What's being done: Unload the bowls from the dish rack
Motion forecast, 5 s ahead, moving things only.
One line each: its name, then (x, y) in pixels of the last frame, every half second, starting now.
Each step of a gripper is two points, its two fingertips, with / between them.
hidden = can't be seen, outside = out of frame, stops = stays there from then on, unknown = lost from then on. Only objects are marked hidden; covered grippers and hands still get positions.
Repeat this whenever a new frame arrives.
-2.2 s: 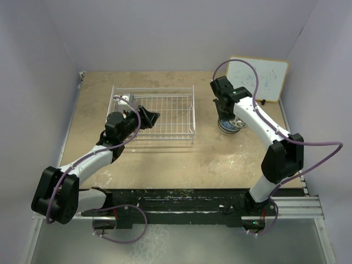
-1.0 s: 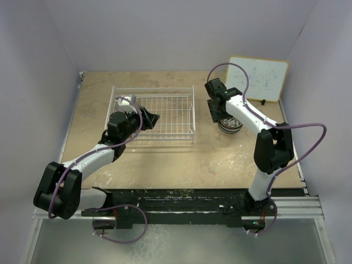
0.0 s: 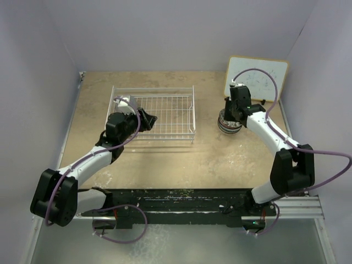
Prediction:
robot's left gripper: (146, 117)/(156, 117) (145, 116)/(155, 117) (144, 118)/(154, 117) (141, 118)/(151, 117) (123, 113)/(141, 112) (117, 117)/(135, 115) (113, 120)/(131, 116) (116, 118)/(130, 115) (115, 117)/(128, 115) (117, 116)/(126, 114) (121, 114)/(130, 112)
robot's right gripper: (226, 116)/(227, 117) (223, 119)/(225, 119) (224, 120)/(225, 120) (227, 111)/(230, 111) (218, 106)/(234, 106) (215, 104)/(231, 102) (215, 106)/(230, 104) stops

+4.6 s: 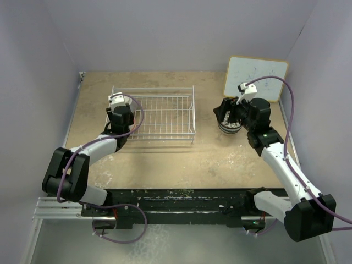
orange-and-white patterned bowl: (126, 124) (134, 121) (146, 112) (156, 111) (160, 111) (161, 110) (160, 109) (158, 113) (159, 115) (182, 104) (214, 106)
robot's left gripper: (117, 116)/(126, 114) (124, 112)/(134, 111) (136, 104)/(145, 103) (146, 103)/(152, 102) (152, 103)/(156, 104) (152, 104)/(156, 106) (151, 103)/(155, 105) (150, 102)/(155, 105) (144, 100)/(151, 107) (137, 105)/(147, 111) (140, 108)/(150, 112)
robot's right gripper: (215, 109)/(230, 106) (214, 108)/(229, 106) (204, 106)/(217, 104) (179, 111)/(188, 109) (166, 114)/(172, 110) (163, 113)/(166, 110) (163, 110)/(163, 110) (162, 114)/(162, 114) (161, 118)/(161, 118) (180, 108)/(180, 108) (212, 106)/(212, 106)

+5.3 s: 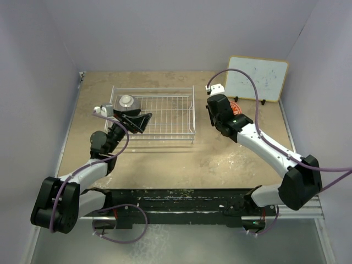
orange-and-white patterned bowl: (232, 110) (235, 111) (236, 112) (236, 113) (235, 114) (233, 116) hidden (230, 118) hidden hidden hidden
robot's left gripper: (140, 109)/(151, 113) (140, 110)/(150, 115) (140, 111)/(150, 116) (140, 112)/(150, 116) (140, 112)/(150, 116) (141, 114)/(151, 117) (127, 105)/(142, 101) (117, 97)/(135, 95) (116, 100)/(132, 98) (120, 99)/(134, 98) (122, 98)/(131, 97)
robot's right gripper: (217, 115)/(217, 115) (220, 115)/(220, 115) (223, 116)/(223, 116) (224, 116)/(224, 116) (220, 116)/(224, 115) (218, 110)/(220, 110) (212, 111)/(223, 109) (210, 106)/(227, 104) (210, 109)/(226, 107) stops

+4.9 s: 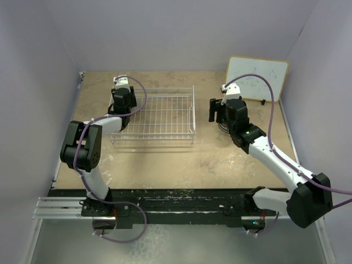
pale grey bowl: (128, 103) (135, 104) (147, 107) (159, 109) (162, 109) (162, 108) (162, 109) (161, 110) (168, 98) (209, 103) (227, 108)
robot's left gripper: (122, 98)/(131, 97) (127, 97)/(136, 96) (139, 98)/(146, 97) (151, 101)/(155, 101) (153, 102)/(155, 102) (153, 100)/(155, 101) (153, 102)/(155, 102) (152, 102)/(155, 102) (138, 104)/(146, 107) (138, 119)/(149, 120) (143, 120)/(152, 122)
robot's right gripper: (211, 109)/(226, 107) (210, 109)/(226, 107) (203, 110)/(219, 107) (181, 110)/(190, 106) (174, 111)/(178, 108) (170, 114)/(172, 111) (162, 110)/(162, 110) (161, 111)/(161, 111) (160, 105)/(160, 105) (203, 101)/(203, 101) (219, 112)/(219, 112)

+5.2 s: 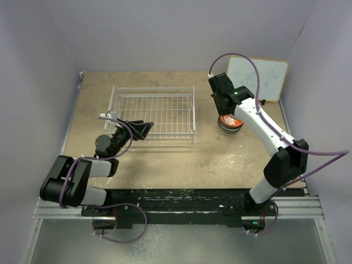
robot's left gripper: (143, 121)/(152, 123) (143, 121)/(152, 123) (144, 121)/(153, 124) (145, 121)/(154, 124) (145, 121)/(154, 125) (145, 121)/(154, 125) (145, 122)/(154, 125) (146, 122)/(154, 125) (146, 121)/(154, 124) (154, 104)/(166, 109) (124, 112)/(142, 111)
robot's right gripper: (228, 111)/(228, 111) (227, 113)/(227, 113) (224, 117)/(224, 117) (223, 117)/(224, 117) (224, 113)/(229, 112) (222, 113)/(225, 113) (221, 114)/(222, 114) (221, 115)/(222, 115) (222, 114)/(223, 113) (224, 104)/(230, 103) (215, 104)/(231, 102)

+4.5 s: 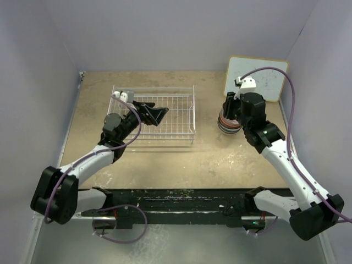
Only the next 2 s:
robot's left gripper: (154, 103)/(167, 108) (122, 112)/(141, 111) (106, 117)/(127, 116) (104, 122)/(126, 122) (102, 123)/(123, 122)
robot's right gripper: (224, 104)/(231, 103) (215, 104)/(231, 102) (211, 103)/(230, 100) (215, 102)/(235, 99) (216, 102)/(235, 99)

